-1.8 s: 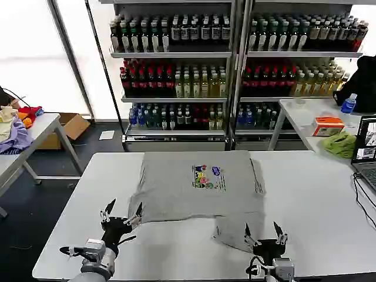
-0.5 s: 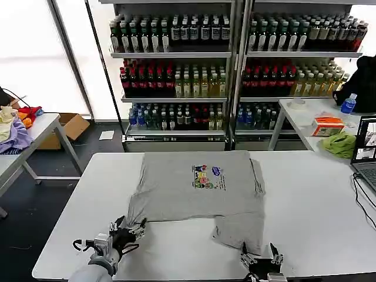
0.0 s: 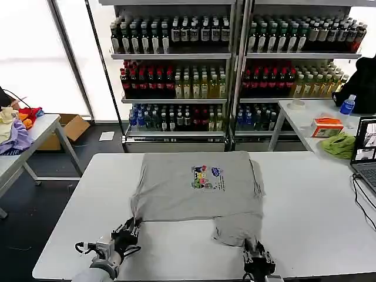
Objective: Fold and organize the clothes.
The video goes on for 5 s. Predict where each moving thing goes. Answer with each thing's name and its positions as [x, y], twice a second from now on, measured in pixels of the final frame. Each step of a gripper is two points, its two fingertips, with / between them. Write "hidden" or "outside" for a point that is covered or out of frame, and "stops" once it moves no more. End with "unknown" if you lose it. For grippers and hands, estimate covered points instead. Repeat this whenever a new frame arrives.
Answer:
gray printed shirt: [201, 190] [200, 192] [199, 188] [198, 182] [197, 176] [196, 173] stops
robot's left gripper: [137, 222]/[137, 222] [138, 221]/[138, 222] [139, 203]/[139, 203] [138, 190]/[138, 190] [139, 178]/[140, 178] [141, 174]/[141, 174] [133, 174]/[150, 173] [128, 175]/[146, 175] [126, 185]/[144, 185] [126, 186]/[144, 187] [136, 190]/[138, 190]
robot's right gripper: [251, 247]/[251, 247] [249, 237]/[249, 237] [252, 211]/[252, 211] [251, 188]/[251, 188] [247, 168]/[247, 168] [242, 161]/[242, 161] [234, 165]/[252, 165] [245, 169]/[265, 171] [254, 181]/[274, 183] [255, 187]/[275, 188] [252, 192]/[265, 193]

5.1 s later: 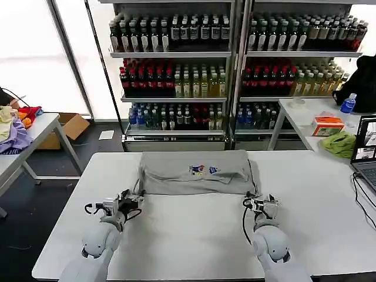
gray printed shirt: [196, 173] [196, 173] [195, 176] [197, 182] [202, 204] [205, 218] stops
robot's left gripper: [137, 191]/[137, 191] [137, 194]/[137, 194] [133, 194]/[133, 194] [126, 201]/[127, 201] [130, 232]/[131, 232] [121, 252]/[143, 258] [123, 246]/[147, 252] [117, 206]/[141, 211] [127, 169]/[147, 175] [136, 160]/[152, 164] [140, 166]/[156, 170]
robot's right gripper: [258, 194]/[258, 194] [257, 197]/[257, 197] [260, 196]/[260, 196] [270, 200]/[270, 200] [282, 235]/[282, 235] [278, 250]/[304, 252] [286, 232]/[313, 235] [282, 189]/[308, 192] [265, 154]/[287, 155] [241, 144]/[258, 143] [236, 154]/[253, 152]

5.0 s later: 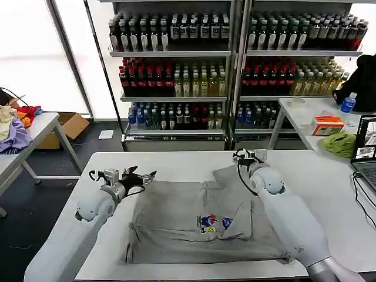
gray printed shirt: [206, 221] [206, 221] [206, 221] [205, 221] [203, 219] [203, 219] [201, 221] [200, 225] [202, 230] stops
robot's left gripper: [140, 166]/[156, 170] [138, 170]/[154, 173] [139, 176]/[155, 180] [144, 181]/[144, 181] [144, 183]/[144, 183] [143, 177]/[143, 177] [141, 178]/[141, 178] [141, 191]/[141, 191] [140, 208]/[141, 208] [130, 211]/[147, 219] [129, 213]/[148, 221]
robot's right gripper: [236, 154]/[253, 152] [235, 161]/[251, 159] [234, 165]/[250, 163] [241, 169]/[241, 169] [242, 171]/[242, 171] [246, 162]/[246, 162] [249, 163]/[249, 163] [253, 189]/[253, 189] [261, 216]/[261, 216] [266, 221]/[266, 221] [260, 226]/[282, 225]

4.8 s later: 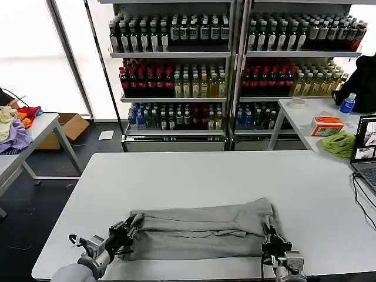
gray printed shirt: [203, 232] [203, 232] [203, 232] [204, 232] [204, 232] [167, 231] [122, 229] [116, 229] [130, 230] [137, 230] [141, 230]
robot's left gripper: [131, 213]/[148, 222] [125, 207]/[145, 214] [122, 213]/[142, 215] [136, 224]/[136, 224] [138, 226]/[138, 226] [123, 221]/[123, 221] [39, 206]/[39, 206] [69, 208]/[69, 208] [122, 216]/[122, 216] [151, 216]/[151, 216] [166, 216]/[166, 216]
robot's right gripper: [257, 225]/[278, 224] [267, 217]/[289, 217] [272, 200]/[296, 202] [273, 195]/[297, 197] [272, 195]/[296, 197] [273, 192]/[297, 194] [270, 190]/[294, 192] [274, 193]/[298, 195] [277, 199]/[302, 202] [278, 203]/[303, 206] [277, 206]/[303, 210]

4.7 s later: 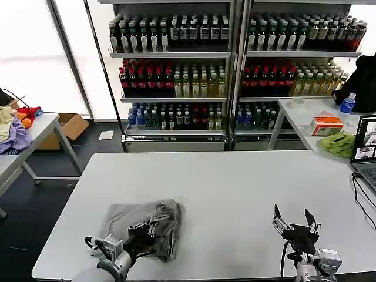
gray printed shirt: [140, 230] [141, 230] [142, 230] [143, 230] [143, 230] [144, 230] [144, 230] [135, 230] [119, 230] [122, 226] [125, 222]
robot's left gripper: [158, 216]/[158, 216] [158, 212]/[177, 219] [175, 206]/[194, 212] [132, 196]/[151, 198] [108, 206]/[128, 205] [108, 215]/[127, 215] [119, 221]/[119, 221] [121, 223]/[121, 223] [99, 222]/[99, 222] [48, 198]/[48, 198] [82, 194]/[82, 194]
robot's right gripper: [278, 204]/[303, 207] [276, 207]/[301, 210] [273, 207]/[298, 210] [265, 204]/[288, 206] [265, 200]/[288, 202] [266, 201]/[289, 203] [266, 200]/[289, 202] [267, 198]/[290, 200] [266, 197]/[289, 199] [265, 197]/[288, 199] [268, 200]/[291, 202]

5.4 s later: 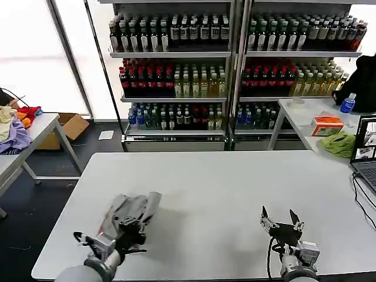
gray printed shirt: [128, 219] [155, 218] [168, 222] [171, 223] [171, 223] [171, 223] [176, 223] [193, 220] [218, 214] [228, 211] [228, 211]
robot's left gripper: [146, 211]/[146, 211] [170, 203]/[189, 213] [191, 193]/[211, 200] [160, 186]/[179, 191] [126, 184]/[147, 188] [116, 186]/[137, 189] [110, 186]/[132, 189] [111, 187]/[133, 191] [115, 188]/[137, 192] [116, 191]/[137, 194] [118, 194]/[139, 197]
robot's right gripper: [265, 205]/[288, 207] [264, 209]/[288, 211] [259, 210]/[282, 212] [234, 206]/[254, 208] [207, 209]/[226, 210] [202, 213]/[207, 213] [205, 214]/[205, 214] [219, 211]/[219, 211] [252, 202]/[252, 202] [252, 196]/[271, 195] [231, 198]/[251, 195]

